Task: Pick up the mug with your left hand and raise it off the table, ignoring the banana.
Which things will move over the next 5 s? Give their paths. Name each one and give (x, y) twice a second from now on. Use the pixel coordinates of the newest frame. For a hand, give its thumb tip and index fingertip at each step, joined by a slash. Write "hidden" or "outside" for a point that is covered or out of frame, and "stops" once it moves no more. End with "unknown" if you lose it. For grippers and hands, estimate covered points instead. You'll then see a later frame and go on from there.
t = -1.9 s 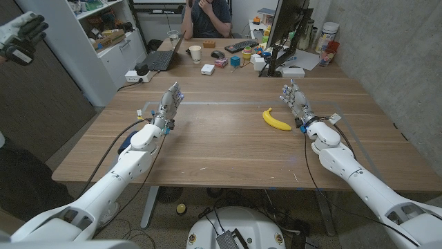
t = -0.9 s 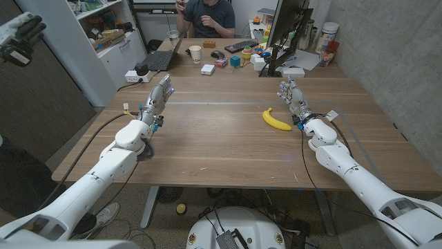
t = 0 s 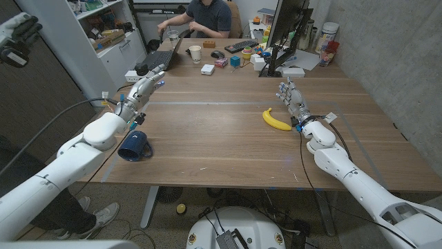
left robot hand: (164, 83)/(164, 66) (160, 71)/(160, 59) (158, 68)/(159, 53) (153, 75)/(158, 61) (144, 81)/(155, 68) (137, 89)/(149, 75) (139, 102)/(147, 84) (138, 111)/(146, 95) (138, 120)/(146, 103) (137, 126)/(146, 109) (134, 129)/(143, 113)

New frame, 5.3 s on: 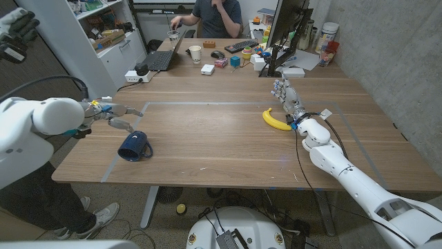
dark blue mug: (135, 146) (135, 146) (135, 146) (135, 146) (135, 145) (135, 144) (132, 145) (129, 151) (127, 153) (125, 149) (126, 143)
left robot hand: (133, 131)/(142, 115) (131, 134)/(141, 120) (131, 137)/(141, 125) (131, 141)/(142, 129) (132, 144)/(143, 132) (134, 144)/(145, 130) (136, 147)/(147, 131) (137, 155)/(148, 138) (134, 157)/(145, 142) (134, 153)/(143, 138) (135, 148)/(143, 133)

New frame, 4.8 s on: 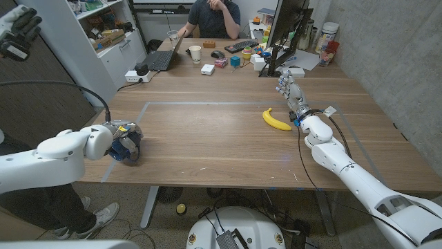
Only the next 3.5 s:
dark blue mug: (125, 146) (126, 140) (128, 133) (128, 127) (129, 120) (128, 113) (127, 106) (126, 101)
left robot hand: (134, 150)/(143, 136) (135, 145)/(144, 129) (137, 138)/(146, 122) (139, 132)/(146, 115) (141, 125)/(146, 107) (140, 118)/(144, 99) (139, 111)/(141, 91) (138, 106)/(139, 85)

